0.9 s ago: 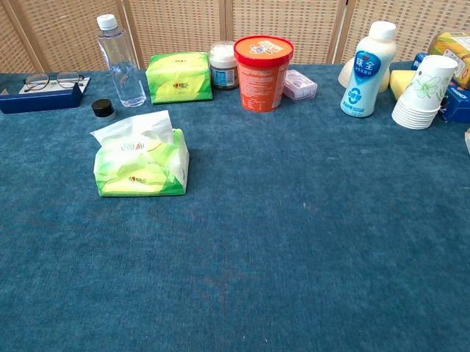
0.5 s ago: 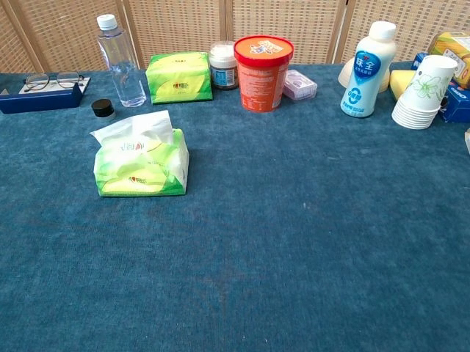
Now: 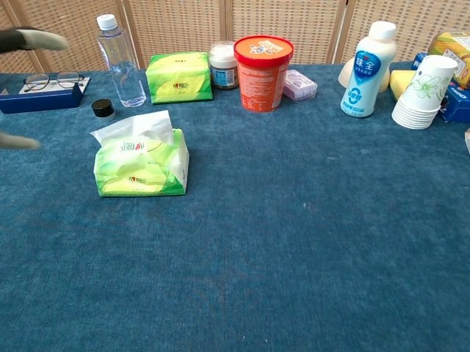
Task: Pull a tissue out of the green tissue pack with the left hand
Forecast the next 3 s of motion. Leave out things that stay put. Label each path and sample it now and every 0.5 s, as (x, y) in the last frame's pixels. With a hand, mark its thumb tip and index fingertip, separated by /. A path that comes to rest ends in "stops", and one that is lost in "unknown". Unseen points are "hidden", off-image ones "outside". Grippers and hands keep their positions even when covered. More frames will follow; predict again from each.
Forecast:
white tissue: (135, 129) (135, 129) (136, 127) (132, 130) (121, 87) (104, 57) (75, 157)
left robot hand: (39, 144)/(68, 45) (119, 150)/(153, 72) (135, 132)/(146, 109) (136, 124)/(138, 117) outside outside outside

